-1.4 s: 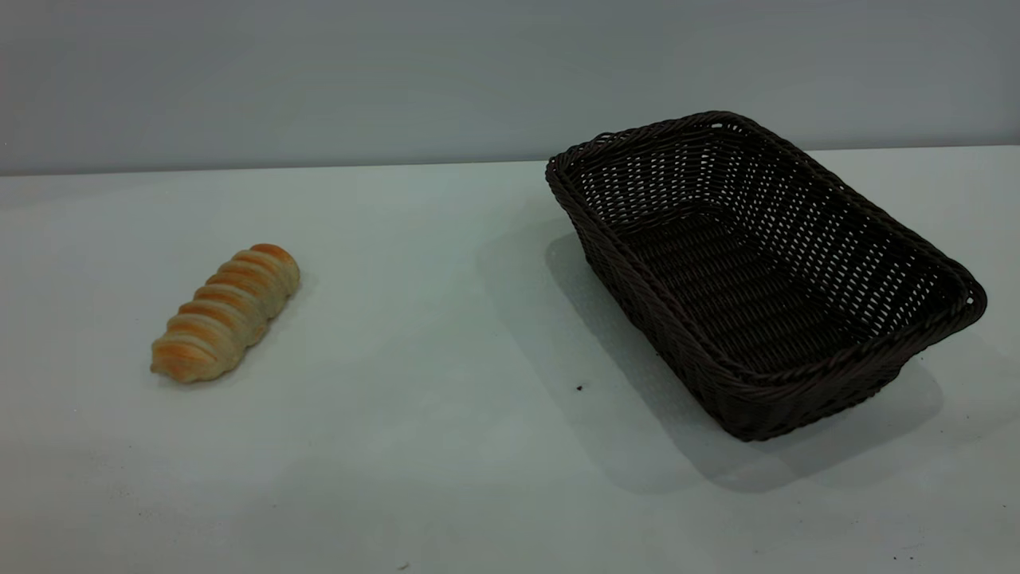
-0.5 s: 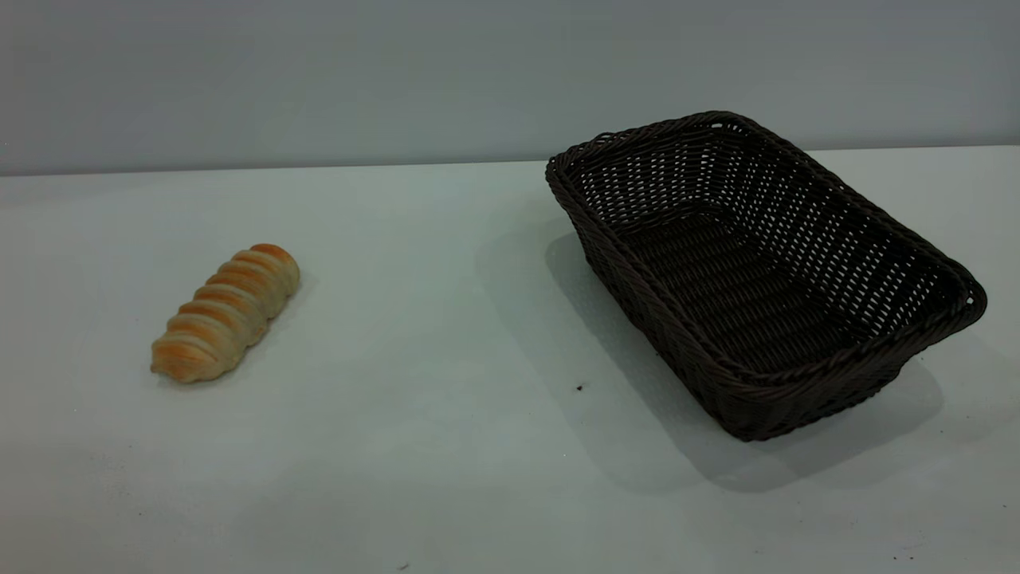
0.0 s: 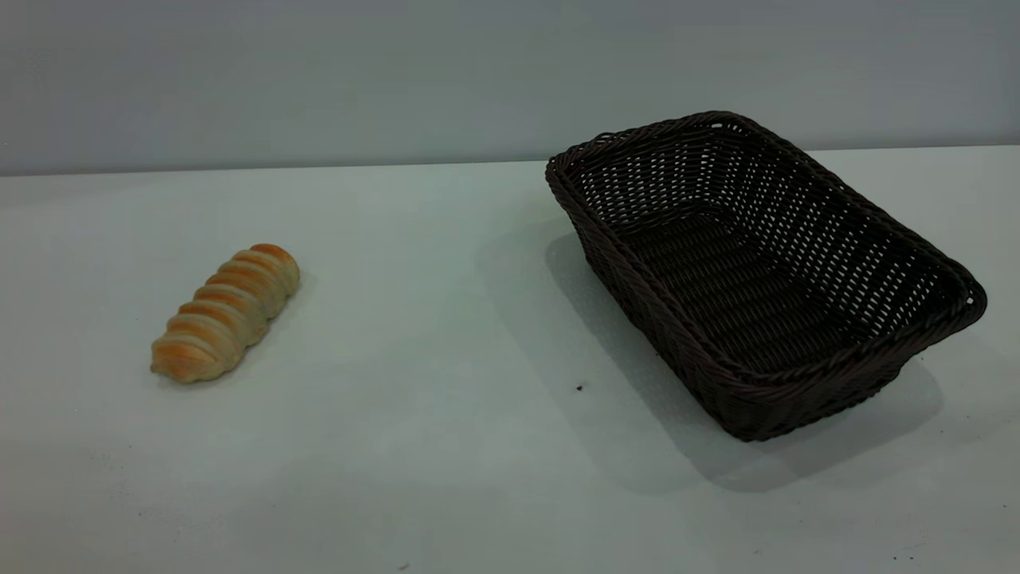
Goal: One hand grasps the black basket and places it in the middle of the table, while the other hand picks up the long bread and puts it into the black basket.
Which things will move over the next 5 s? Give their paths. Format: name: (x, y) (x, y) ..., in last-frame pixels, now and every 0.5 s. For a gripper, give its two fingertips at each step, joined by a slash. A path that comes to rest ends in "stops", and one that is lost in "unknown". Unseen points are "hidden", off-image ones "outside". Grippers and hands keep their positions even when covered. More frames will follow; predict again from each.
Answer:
black wicker basket: (760, 274) (760, 274) (760, 274) (760, 274) (760, 274) (760, 274) (752, 266) (646, 284) (495, 293) (458, 311) (464, 311)
robot's right gripper: outside outside outside (1014, 289)/outside (916, 331)/(990, 387) (874, 312)/(938, 368) (825, 350)/(859, 385) (786, 327)/(826, 347) (651, 302)/(688, 304) (630, 326)/(663, 324) (625, 250)/(682, 241)

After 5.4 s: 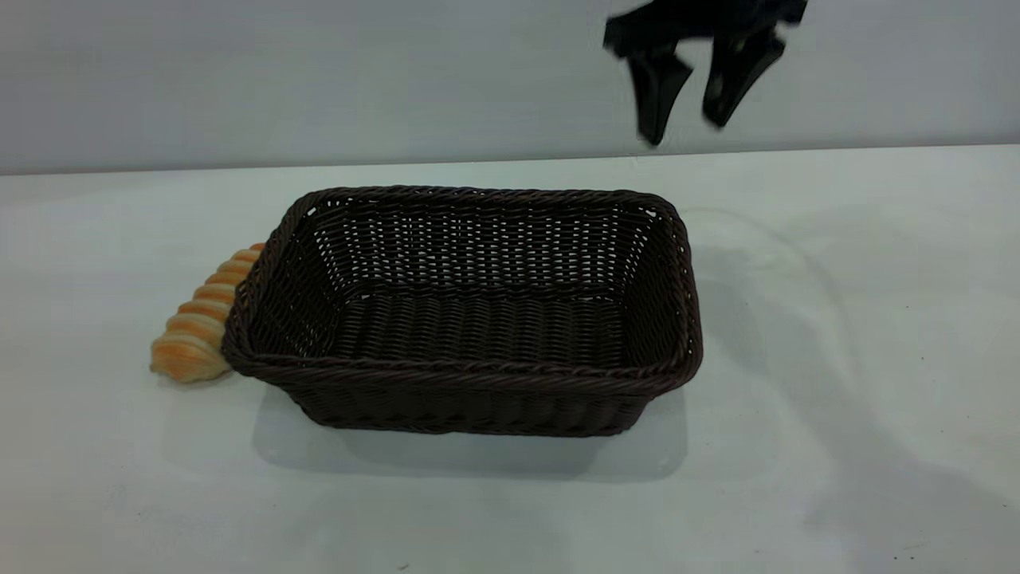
long ridged bread: (226, 312) (226, 312) (226, 312) (226, 312) (226, 312) (225, 314) (222, 317) (183, 137) (349, 191) (344, 301) (339, 312)
robot's left gripper: outside outside outside (67, 224)/(126, 243) (132, 275)/(176, 306) (167, 307)/(204, 341) (190, 343)/(199, 350) (155, 182)/(161, 184) (316, 219)/(320, 222) (340, 231)/(374, 263) outside/(54, 14)
robot's right gripper: (647, 137)/(706, 123) outside outside outside outside outside outside outside outside outside outside

